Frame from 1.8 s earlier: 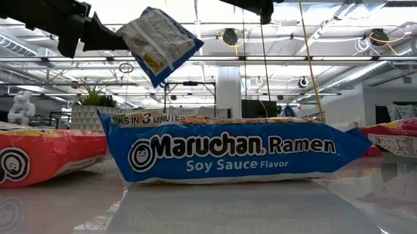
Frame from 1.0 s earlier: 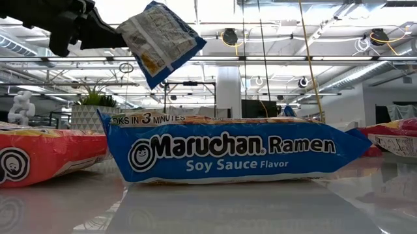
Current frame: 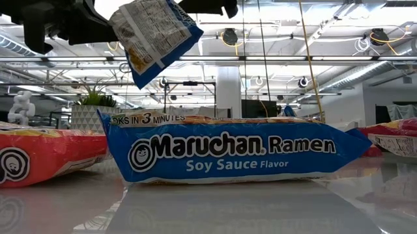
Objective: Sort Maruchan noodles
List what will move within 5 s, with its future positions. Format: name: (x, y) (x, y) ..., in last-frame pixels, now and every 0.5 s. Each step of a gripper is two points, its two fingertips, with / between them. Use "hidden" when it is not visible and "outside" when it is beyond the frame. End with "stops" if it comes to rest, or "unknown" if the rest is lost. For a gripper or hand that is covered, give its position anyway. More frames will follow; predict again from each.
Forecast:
blue soy sauce ramen packet: (155, 36) (155, 36) (154, 35) (161, 32) (200, 36) (258, 44) (284, 60) (302, 78) (316, 95) (307, 105) (296, 115)
robot's left gripper: (127, 36)/(126, 36) (127, 36)/(126, 36) (127, 36)/(126, 36) (128, 33)/(126, 36) (127, 39)/(126, 42) (127, 47)/(126, 49) (131, 52)/(129, 53) (134, 57)/(134, 57) (136, 60)/(137, 60) (138, 60)/(138, 59) (147, 78)/(145, 81)
robot's right gripper: outside/(179, 10) (148, 10)/(161, 27) (149, 13)/(155, 22) (152, 10)/(157, 18) (192, 4)/(195, 11) (260, 30)/(264, 33) (293, 33)/(298, 36) (311, 61)/(319, 62) (312, 84)/(319, 84) (303, 92)/(310, 93) (295, 103)/(303, 102)

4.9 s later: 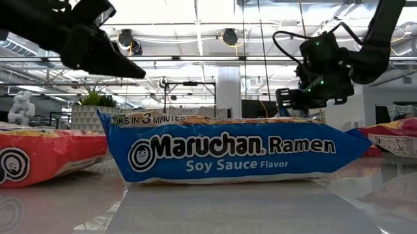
blue soy sauce ramen packet: (296, 114) (295, 120) (295, 124) (295, 122) (291, 122) (288, 122) stops
robot's right gripper: (295, 102)/(302, 101) (292, 107)/(301, 107) (284, 105)/(300, 105) (286, 98)/(302, 99) (279, 108)/(293, 107) (282, 107)/(290, 107) (279, 96)/(283, 96) (279, 78)/(281, 78) (281, 92)/(284, 92) (276, 100)/(293, 99) (284, 105)/(290, 104)

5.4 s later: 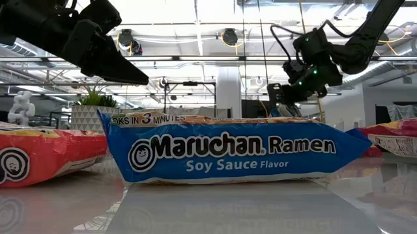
blue soy sauce ramen packet: (289, 115) (298, 96) (299, 96) (295, 94) (292, 93) (295, 100) (300, 114) hidden hidden hidden hidden
robot's right gripper: (282, 97)/(283, 97) (297, 73)/(297, 73) (297, 72)/(297, 72) (288, 81)/(288, 81) (290, 66)/(290, 66) (294, 76)/(294, 76) (292, 78)/(295, 79) (280, 82)/(289, 84) (297, 89)/(306, 85) (305, 104)/(309, 103) (312, 131)/(315, 130)

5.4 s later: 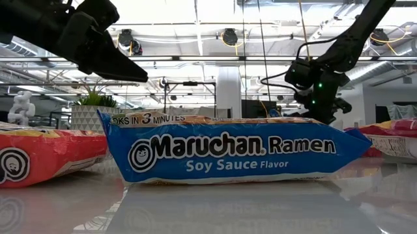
robot's left gripper: (149, 80)/(147, 76) (148, 80)/(147, 76) (148, 80)/(147, 76) (149, 80)/(147, 77) (146, 83)/(134, 74) (123, 83)/(105, 69) (92, 75)/(60, 52) (82, 72)/(45, 46) (50, 61)/outside (37, 34)/outside (8, 24)/outside
robot's right gripper: (313, 129)/(316, 128) (298, 131)/(302, 131) (320, 131)/(324, 129) (314, 112)/(318, 111) (271, 68)/(273, 71) (271, 25)/(273, 31) (261, 13)/(263, 21) (209, 6)/(212, 15) (253, 19)/(253, 19) (257, 42)/(258, 43) (305, 50)/(311, 75)

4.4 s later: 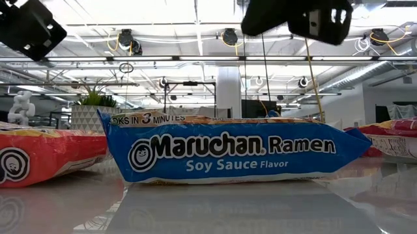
blue soy sauce ramen packet: (231, 149) (231, 149) (231, 149) (231, 149) (233, 150) (234, 151) (232, 152) (231, 153) (241, 127) (251, 100) (262, 73)
robot's left gripper: (40, 36)/outside (17, 27)/outside outside outside outside outside outside outside (29, 115)/outside (53, 126)/outside (59, 118)/(5, 104)
robot's right gripper: (251, 30)/(251, 31) (301, 61)/(304, 76) (303, 43)/(317, 85) (325, 40)/(340, 86) (354, 85)/(344, 117) (378, 121)/(363, 141) (400, 129)/(366, 134) (324, 185)/(313, 184) (270, 175)/(268, 178) (268, 126)/(268, 126) (294, 20)/(294, 20)

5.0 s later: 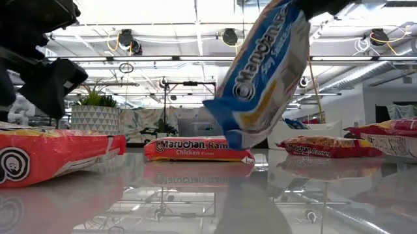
blue soy sauce ramen packet: (262, 73) (229, 24) hidden hidden hidden hidden hidden hidden hidden hidden hidden
robot's left gripper: (59, 118)/(5, 104) (116, 76)/(85, 54) (130, 45)/(100, 18) outside outside outside outside outside outside outside outside
robot's right gripper: (294, 20)/(294, 20) outside outside outside outside outside outside outside outside outside outside

